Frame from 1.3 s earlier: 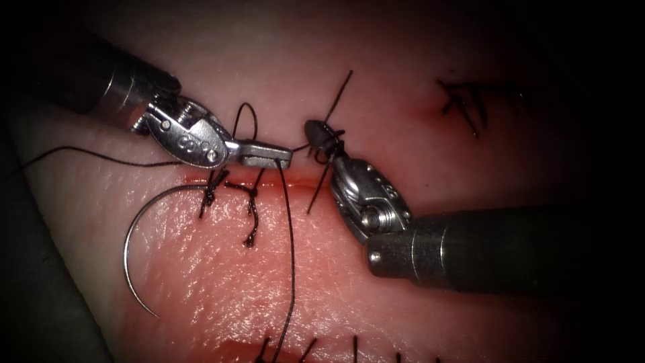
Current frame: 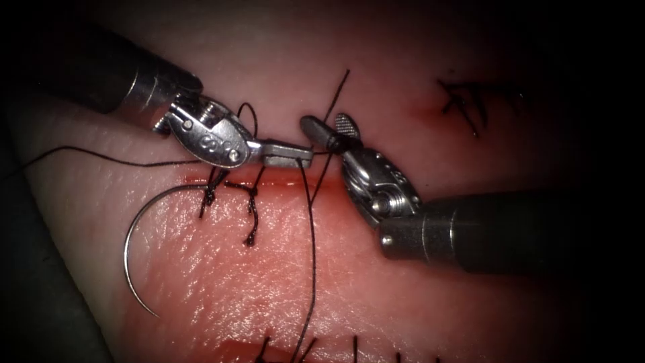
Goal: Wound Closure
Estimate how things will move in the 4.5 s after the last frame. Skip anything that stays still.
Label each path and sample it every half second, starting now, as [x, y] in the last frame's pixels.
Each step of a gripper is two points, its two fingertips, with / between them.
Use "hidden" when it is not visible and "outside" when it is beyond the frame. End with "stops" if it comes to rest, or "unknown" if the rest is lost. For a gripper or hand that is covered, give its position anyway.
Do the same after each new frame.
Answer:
black suture thread: [310, 202] [321, 196] [327, 194] [326, 194] [319, 191] [312, 188] [308, 175] [304, 167] [301, 162] [298, 158]
left gripper: [312, 153]/[310, 164] [321, 141]/[318, 151] [326, 132]/[323, 142] [323, 120]/[320, 130] [312, 94]/[310, 104] [302, 67]/[299, 77] [305, 20]/[303, 26] outside outside outside
right gripper: [303, 120]/[341, 115] [303, 114]/[339, 108] [317, 105]/[341, 100] [329, 112]/[335, 108] [313, 140]/[319, 136] [297, 169]/[303, 164] [291, 199]/[297, 194] [290, 220]/[296, 213] [291, 233]/[296, 225] [291, 246]/[296, 238]

